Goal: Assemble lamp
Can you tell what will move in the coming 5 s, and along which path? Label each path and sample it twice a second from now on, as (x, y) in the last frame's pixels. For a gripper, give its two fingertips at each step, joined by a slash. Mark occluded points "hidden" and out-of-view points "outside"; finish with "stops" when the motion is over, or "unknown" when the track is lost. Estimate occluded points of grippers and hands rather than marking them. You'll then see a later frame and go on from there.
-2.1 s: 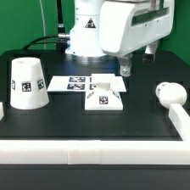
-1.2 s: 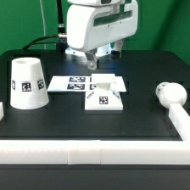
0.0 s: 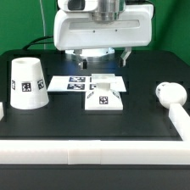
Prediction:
white lamp base: (104, 94) (104, 94) (104, 94) (104, 94) (105, 95) (116, 103) (138, 117) (152, 126) (163, 131) stops
gripper: (86, 68)/(117, 66) (87, 72)/(119, 71) (87, 82)/(118, 81) (91, 83)/(115, 82) (91, 83)/(115, 82) (101, 91)/(127, 90) (125, 105)/(154, 104) (137, 113)/(168, 112) (148, 119)/(180, 118) (144, 119)/(185, 118) (141, 105)/(180, 104)

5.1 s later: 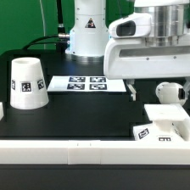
white lamp bulb: (171, 95) (171, 95) (171, 95) (171, 95) (171, 95) (171, 95) (171, 95) (171, 95) (166, 68) (163, 66) (160, 65)
gripper: (141, 100)/(179, 99) (165, 89)/outside (165, 90)/outside (159, 90)/outside (158, 91)/outside (154, 98)/(186, 98) (158, 103)/(186, 103) (159, 103)/(185, 103) (154, 79)/(182, 74) (155, 67)/(184, 61) (146, 64)/(177, 57)

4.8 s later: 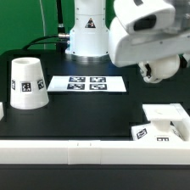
white lamp bulb: (161, 66) (160, 63) (160, 61) (159, 59) (167, 69) (171, 76) (169, 81) (167, 81) (164, 81) stops
gripper: (149, 73)/(179, 66) (149, 53)/(182, 46) (144, 53)/(179, 49) (146, 55)/(182, 51) (157, 64)/outside (159, 72)/outside (157, 78)/outside (157, 78)/outside (154, 78)/outside (153, 57)/outside (153, 49)/outside

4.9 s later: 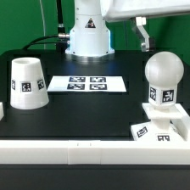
white lamp bulb: (164, 81) (164, 81) (164, 81) (164, 81) (165, 80) (166, 81) (167, 81) stops
gripper: (154, 49)/outside (148, 58)/(188, 51) (148, 71)/(188, 62) (147, 75)/(185, 66) (150, 74)/(182, 67) (149, 73)/(186, 69) (151, 70)/(186, 73) (156, 69)/(185, 76) (154, 68)/(188, 76) (148, 71)/outside (146, 74)/(188, 71)

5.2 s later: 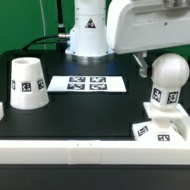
white lamp bulb: (168, 82) (168, 82) (168, 82) (168, 82) (168, 82) (167, 82) (165, 82) (163, 82) (164, 82) (165, 83) (165, 84)
gripper: (150, 75)/(188, 69) (153, 78)/(184, 67) (170, 81)/(177, 67) (181, 83)/(171, 68) (181, 85)/(162, 69) (176, 84)/(160, 71) (169, 84)/(162, 71) (159, 83)/(167, 71) (154, 82)/(173, 72) (151, 80)/(181, 75) (147, 80)/(184, 78)

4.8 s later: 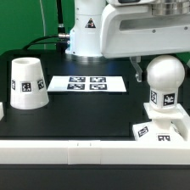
gripper: (147, 80)/(183, 77) (147, 79)/(185, 79) (150, 77)/(185, 82) (160, 76)/(184, 85) (160, 75)/(184, 86) (152, 77)/outside (149, 80)/outside (150, 82)/outside (152, 86)/(185, 74) (159, 89)/(176, 75) (171, 92)/(169, 78)

